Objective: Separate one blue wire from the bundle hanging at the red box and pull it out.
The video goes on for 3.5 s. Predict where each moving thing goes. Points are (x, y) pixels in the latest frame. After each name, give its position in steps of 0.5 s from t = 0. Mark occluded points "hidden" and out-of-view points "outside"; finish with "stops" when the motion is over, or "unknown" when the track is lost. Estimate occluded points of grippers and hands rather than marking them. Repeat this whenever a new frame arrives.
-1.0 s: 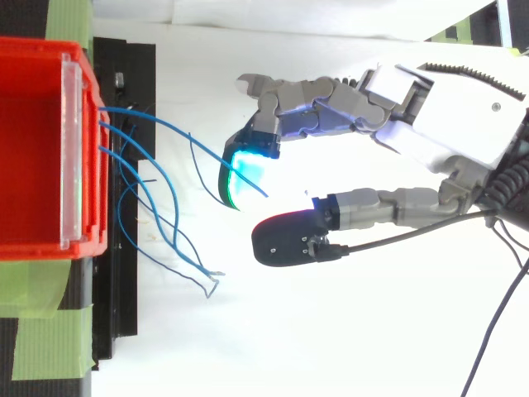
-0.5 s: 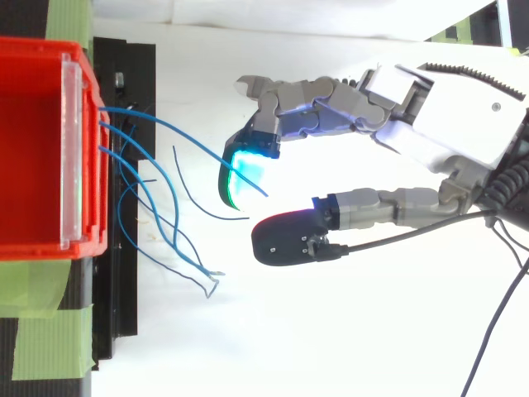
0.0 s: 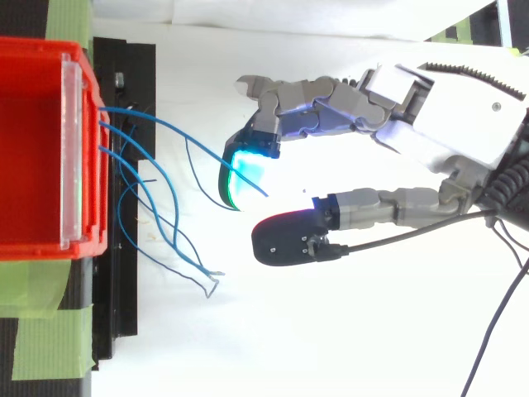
blue wire: (191, 139) (192, 138) (198, 145) (207, 168) (212, 191) (215, 201) (220, 192) (225, 183)
blue wire bundle: (160, 201) (161, 201) (163, 205) (143, 233) (124, 259) (124, 265) (127, 263) (131, 260)
robot's hand: (262, 194) (262, 194) (270, 195) (302, 231) (321, 249) (324, 268) (291, 292) (287, 294)

